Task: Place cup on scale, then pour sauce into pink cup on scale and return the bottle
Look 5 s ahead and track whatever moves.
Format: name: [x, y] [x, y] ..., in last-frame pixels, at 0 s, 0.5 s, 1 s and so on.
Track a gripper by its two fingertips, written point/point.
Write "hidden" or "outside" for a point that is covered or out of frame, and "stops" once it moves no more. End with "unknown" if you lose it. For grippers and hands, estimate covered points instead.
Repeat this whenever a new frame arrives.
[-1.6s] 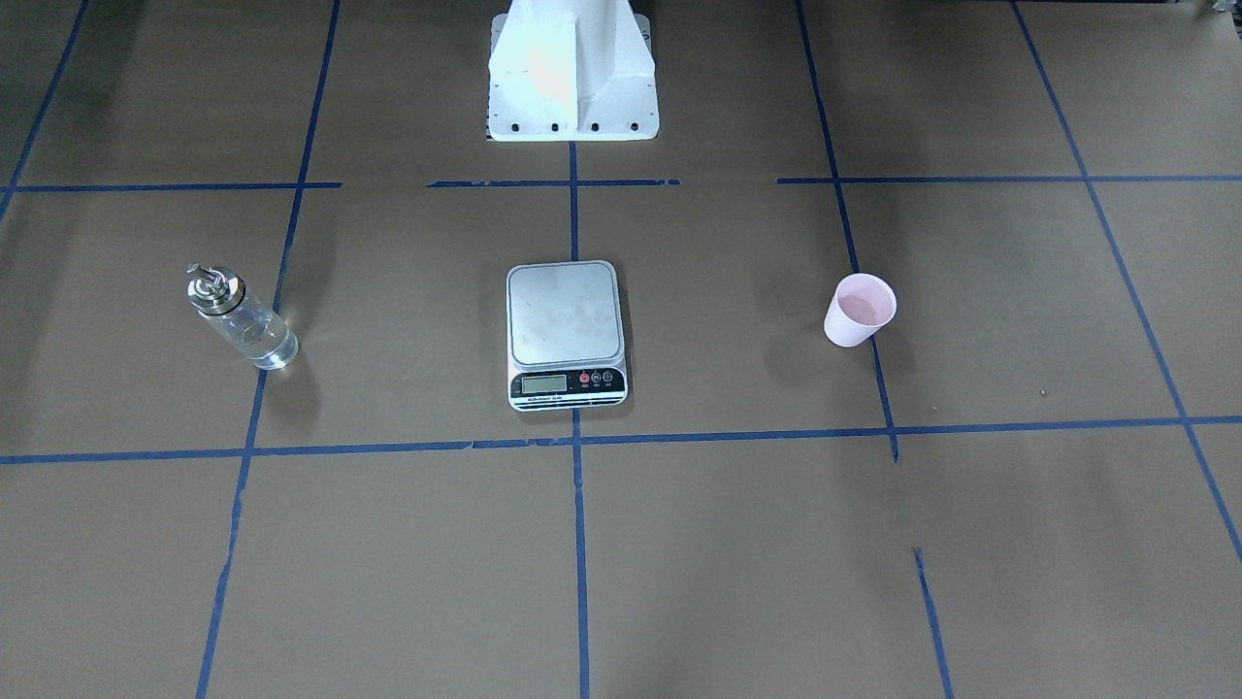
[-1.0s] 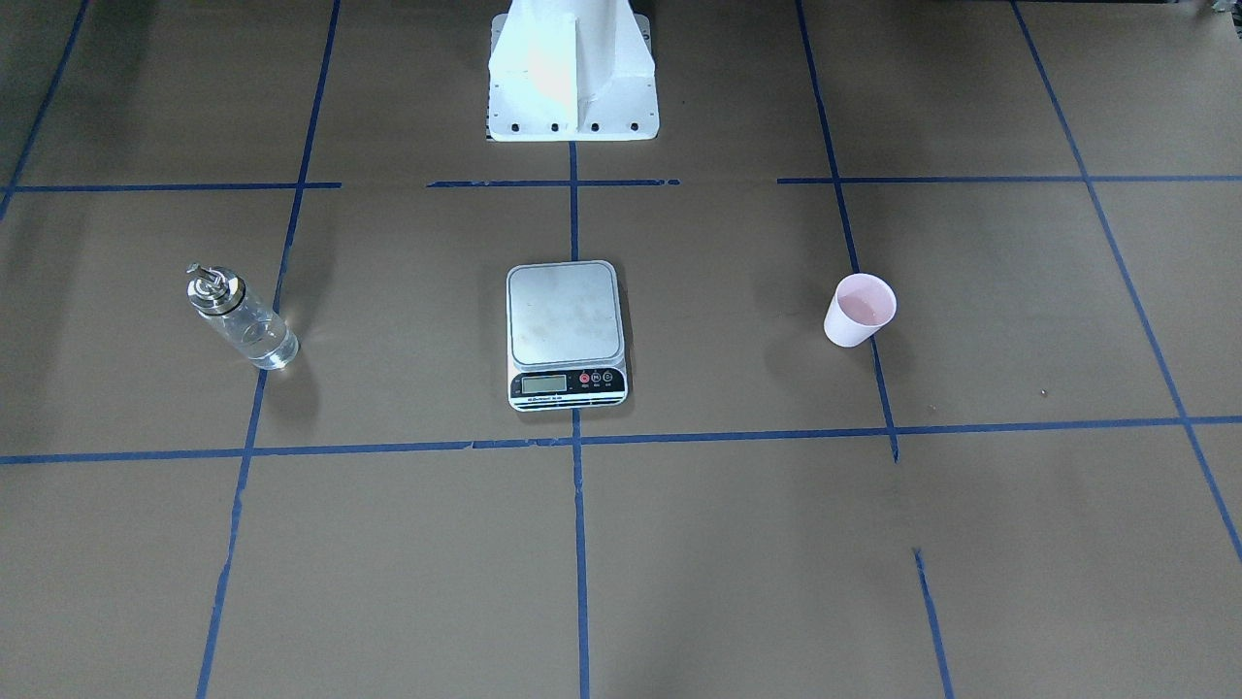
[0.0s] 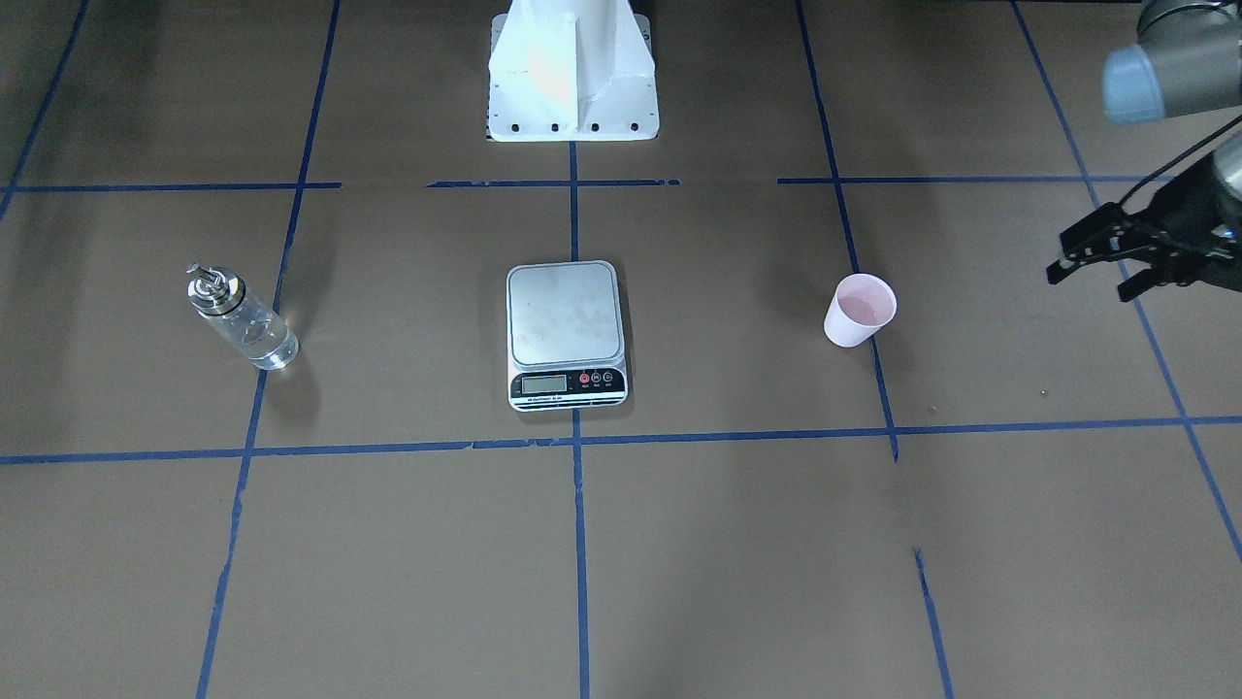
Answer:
pink cup: [858, 309] [858, 309] [858, 309] [843, 305] [826, 300] [808, 296] [708, 299] [589, 304] [565, 306] stops
robot's left gripper: [1118, 294]/[1053, 277] [971, 296]/[908, 283] [941, 304]/[879, 293] [918, 312]/[864, 302] [884, 310]/[862, 305] [851, 292]/[849, 291] [750, 283]/[748, 283] [620, 295]/[618, 295] [590, 299]/[587, 299] stops

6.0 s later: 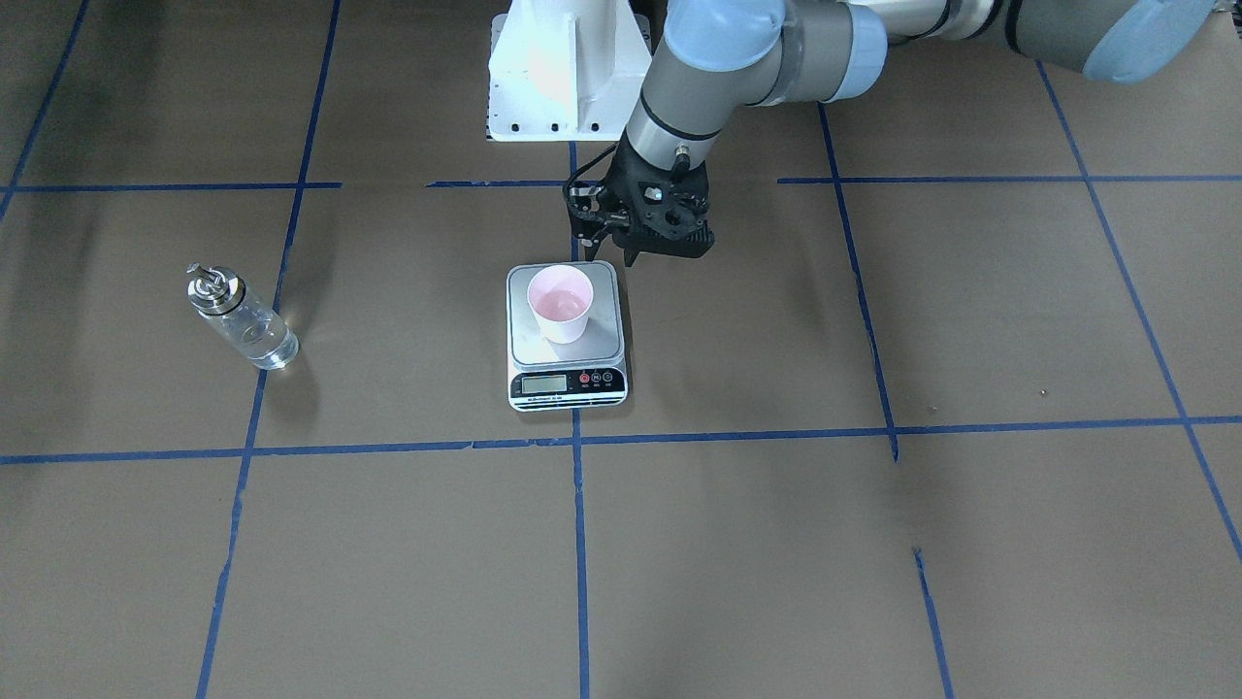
robot's left gripper: [621, 260]/[586, 256] [668, 267]/[631, 263] [739, 265]/[703, 262] [802, 284]/[765, 281] [879, 306]/[837, 301] [897, 312]/[856, 308] [912, 316]/[869, 312] stops
robot's right gripper: outside outside [155, 242]/[86, 266] [250, 233]/[184, 249] [287, 267]/[215, 277] [274, 296]/[198, 297] [275, 306]/[200, 304] [280, 311]/[205, 309] [290, 320]/[216, 318] [288, 330]/[216, 330] [292, 334]/[220, 334]

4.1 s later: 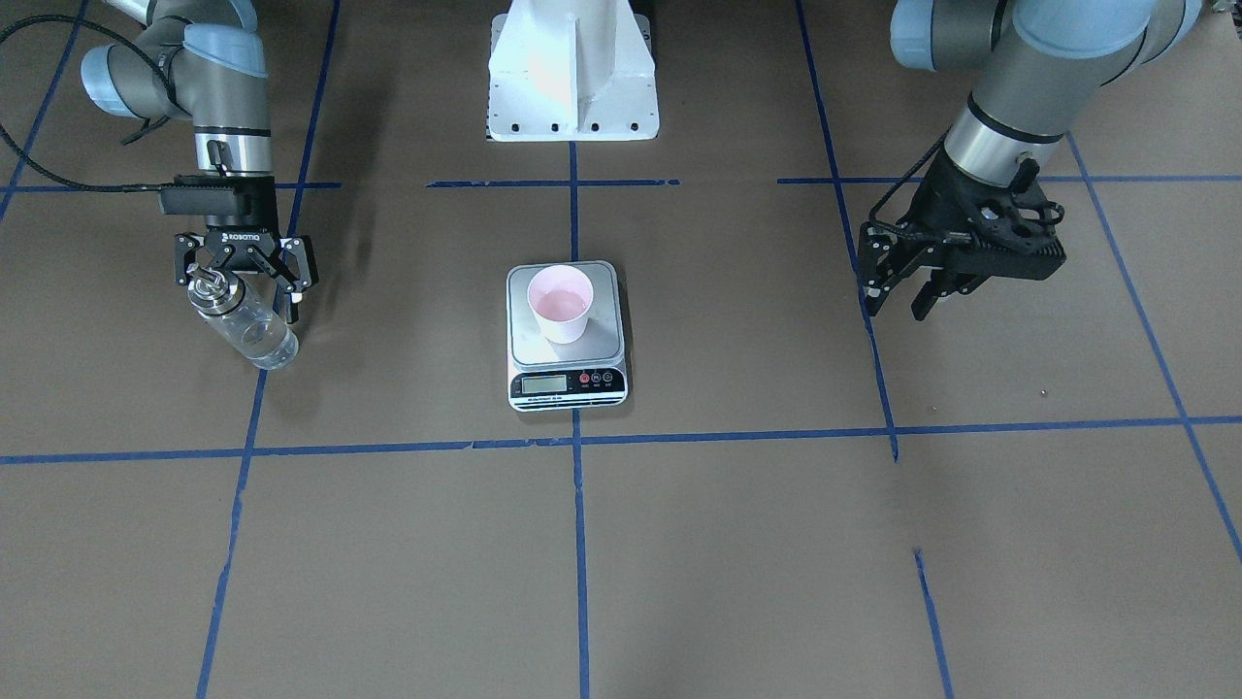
clear bottle with metal spout: [245, 320] [245, 320] [244, 320] [240, 321] [236, 322] [253, 312] [281, 296] [313, 284] [356, 287] [399, 290] [424, 295]
robot's left gripper: [914, 314]/[870, 310] [916, 314]/[872, 309] [920, 310]/[875, 306] [926, 307]/[881, 304] [926, 307]/[882, 304] [924, 307]/[879, 304] [928, 308]/[883, 304] [934, 310]/[886, 305] stops
robot's right gripper: [290, 321]/[216, 320] [287, 331]/[216, 331] [292, 334]/[221, 335] [288, 342]/[216, 341] [277, 350]/[208, 350] [274, 347]/[223, 347] [294, 324]/[237, 323] [344, 326]/[285, 321] [415, 322]/[356, 314] [426, 323]/[373, 313] [434, 334]/[392, 319]

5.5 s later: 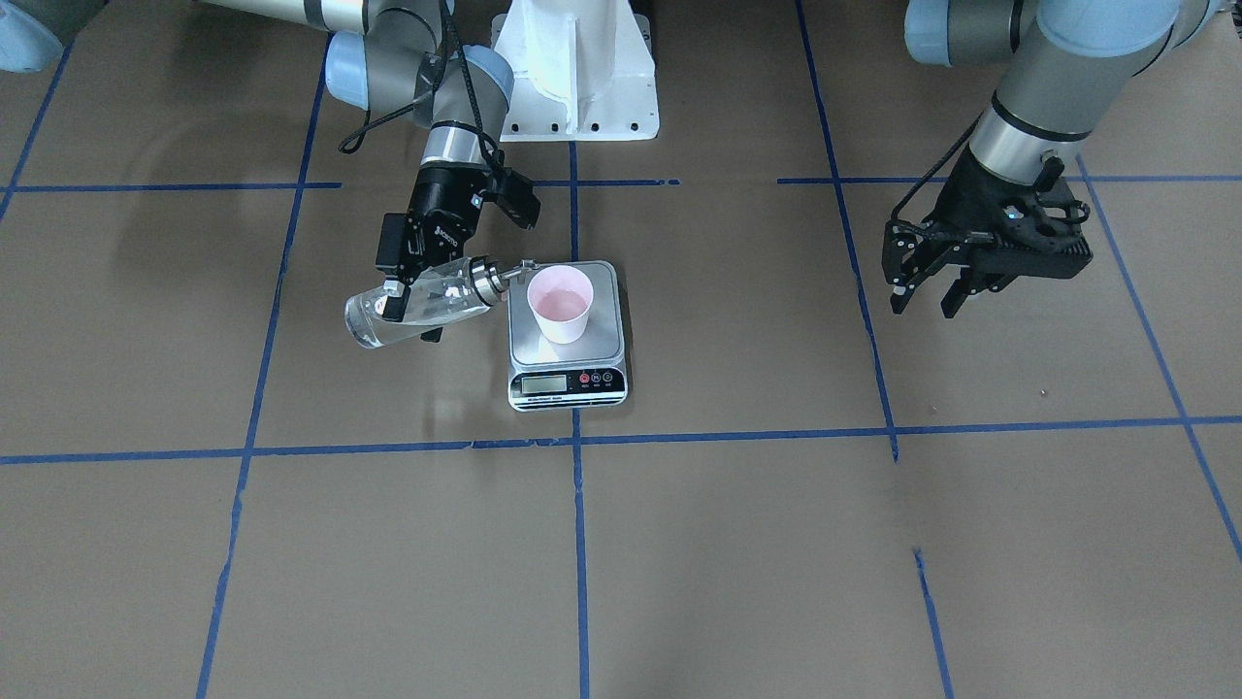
clear bottle with metal spout: [427, 303] [424, 301] [422, 299] [424, 296] [426, 295] [427, 293] [425, 288] [419, 282] [418, 277] stops
robot's left gripper: [943, 311]/[896, 307] [948, 311]/[892, 306] [949, 311]/[891, 306] [955, 314]/[891, 308] [972, 305]/[891, 299] stops
robot's right gripper: [426, 340]/[393, 322] [410, 342]/[386, 323] [407, 338]/[391, 317] [408, 334]/[399, 313] [406, 332]/[403, 313] [400, 331]/[405, 313] [399, 325]/[408, 307] [397, 323]/[406, 303] [385, 313]/[389, 291] [403, 311]/[384, 289] [428, 303]/[383, 287]

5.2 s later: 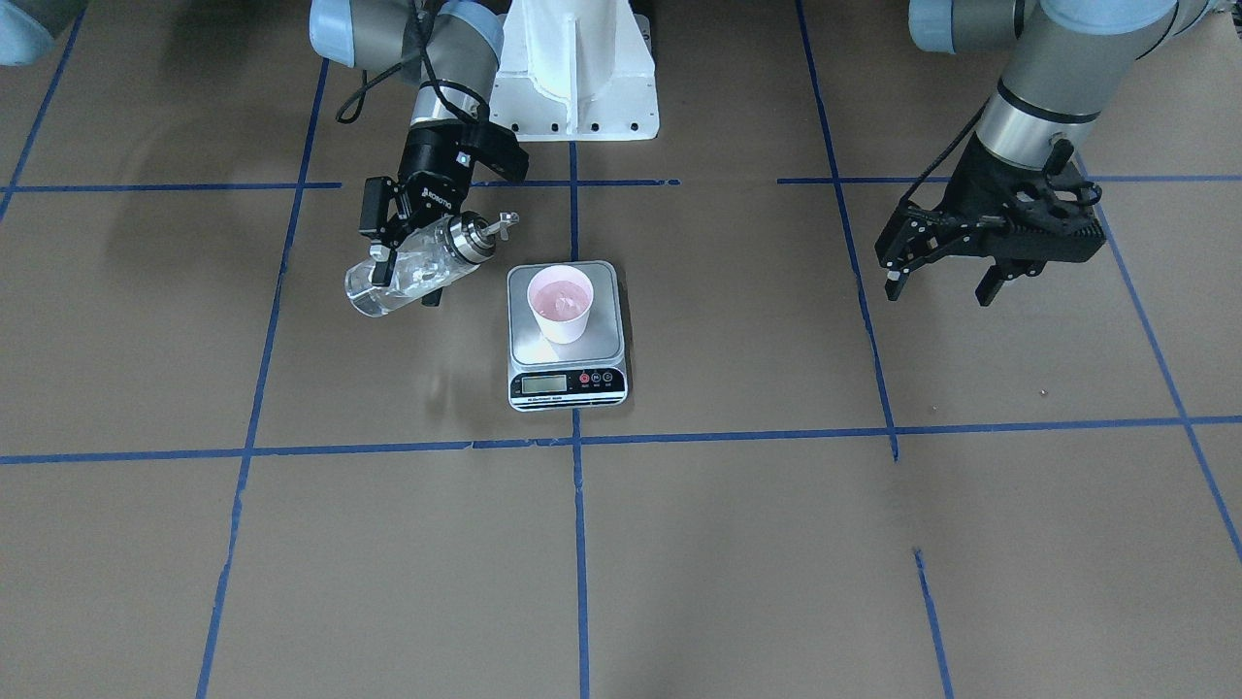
clear bottle with metal spout: [419, 266] [359, 271] [298, 277] [276, 292] [261, 309] [252, 321] stops
robot's left gripper: [977, 300]/[894, 294] [973, 299]/[889, 292] [960, 301]/[874, 289] stops
robot's right gripper: [443, 295]/[390, 283] [404, 299]/[347, 296] [337, 309]/[283, 308] [292, 337]/[239, 332] [281, 354]/[231, 350] [280, 356]/[229, 352] [278, 356]/[227, 352] [289, 350]/[218, 344] [292, 339]/[220, 334] [289, 313]/[218, 312] [266, 292]/[196, 294]

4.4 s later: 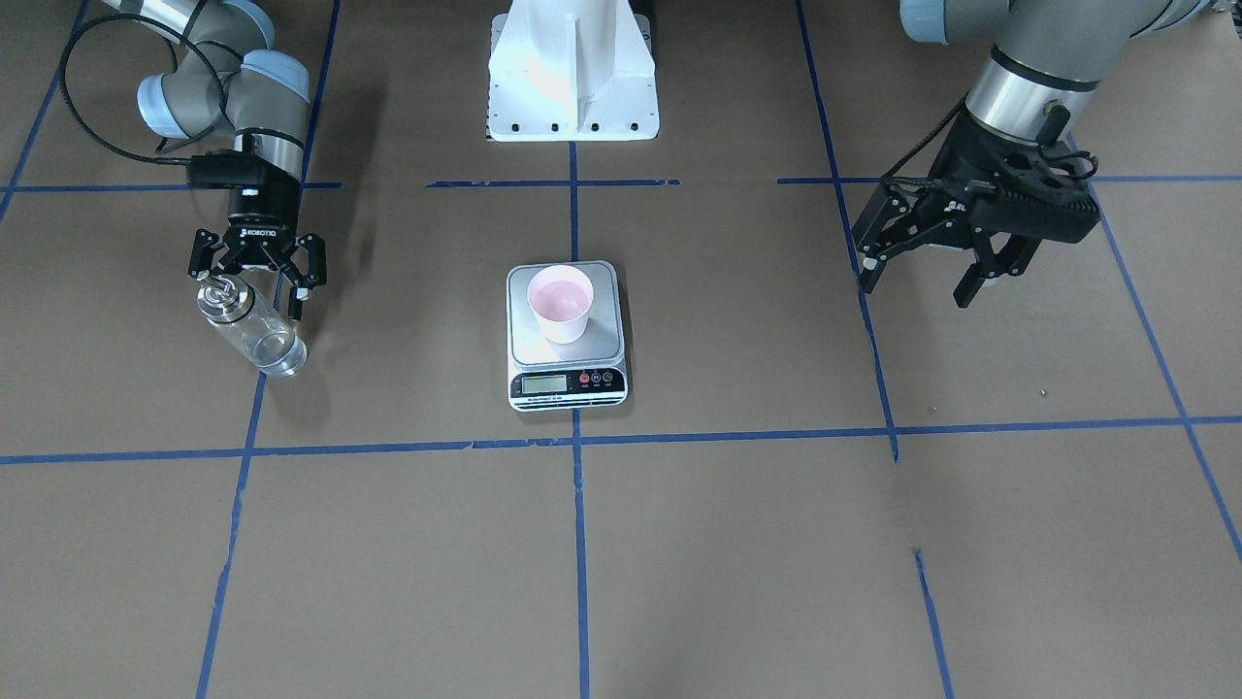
robot's left gripper: [955, 303]/[868, 289] [953, 302]/[867, 289] [954, 302]/[868, 289] [979, 314]/[891, 298] [1098, 324]/[1008, 302] outside/[1178, 293] outside outside outside outside outside
robot's right gripper: [291, 321]/[219, 318] [275, 297]/[204, 298] [220, 279]/[152, 284] [169, 291]/[97, 298] [93, 332]/[17, 339] [14, 335]/outside outside outside outside outside outside

